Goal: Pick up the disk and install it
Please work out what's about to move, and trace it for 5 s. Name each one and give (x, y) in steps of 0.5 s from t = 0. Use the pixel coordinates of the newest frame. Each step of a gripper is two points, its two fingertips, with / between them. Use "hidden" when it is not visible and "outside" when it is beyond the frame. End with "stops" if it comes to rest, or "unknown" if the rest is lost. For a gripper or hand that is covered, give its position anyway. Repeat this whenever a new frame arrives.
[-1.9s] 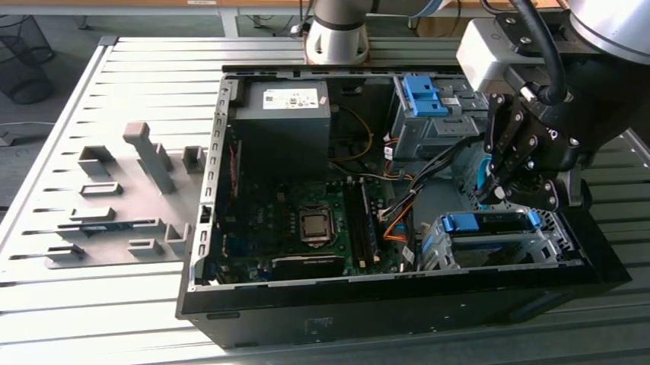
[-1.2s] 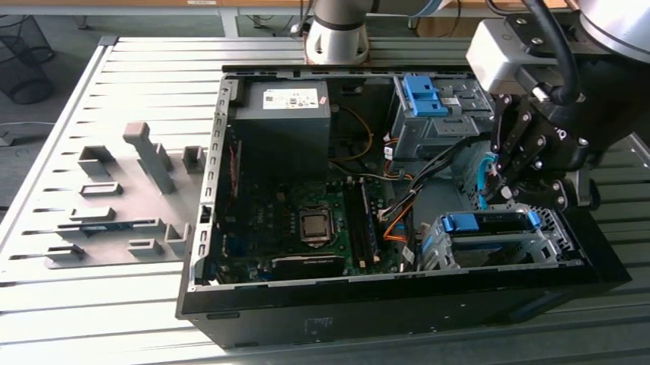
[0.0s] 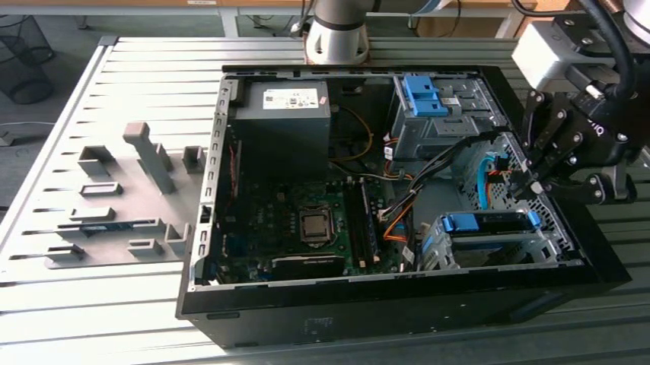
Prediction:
black two-finger gripper: (511, 191)/(515, 198) (511, 190)/(515, 197) (510, 188)/(514, 195) (509, 186)/(513, 193) (509, 185)/(513, 192) (508, 185)/(512, 192) (508, 185)/(512, 192) (508, 185)/(512, 192) (507, 182)/(511, 189) (505, 177)/(509, 184) (504, 175)/(508, 182)

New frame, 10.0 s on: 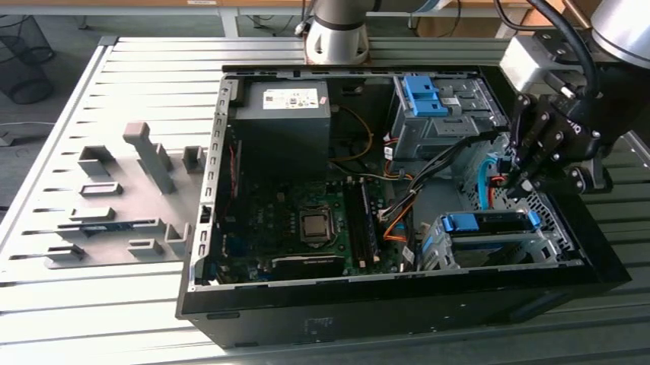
black SATA power connector with red and orange wires: (503, 184) (502, 187) (501, 190) (501, 193) (500, 195) (500, 197) (499, 199) stops
black two-finger gripper: (503, 187)/(508, 196) (501, 192)/(507, 201) (500, 195)/(505, 205) (499, 197)/(504, 206) (498, 199)/(503, 208) (498, 201)/(503, 210) stops

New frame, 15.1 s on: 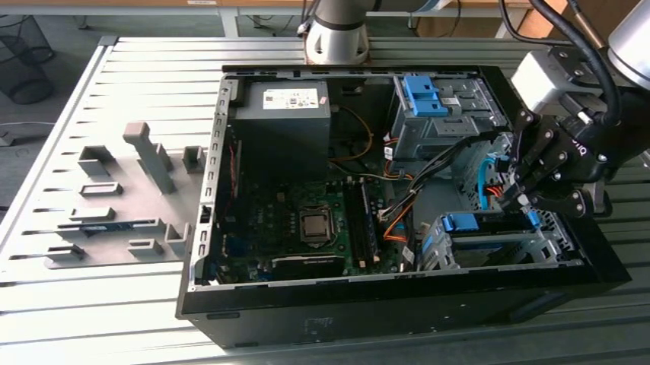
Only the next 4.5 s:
black two-finger gripper: (499, 203)/(504, 211) (499, 201)/(506, 211) (499, 198)/(507, 209) (500, 192)/(508, 203) (501, 187)/(510, 197) (502, 181)/(511, 192) (503, 172)/(512, 182) (499, 165)/(508, 174) (496, 160)/(505, 168) (495, 158)/(504, 166)

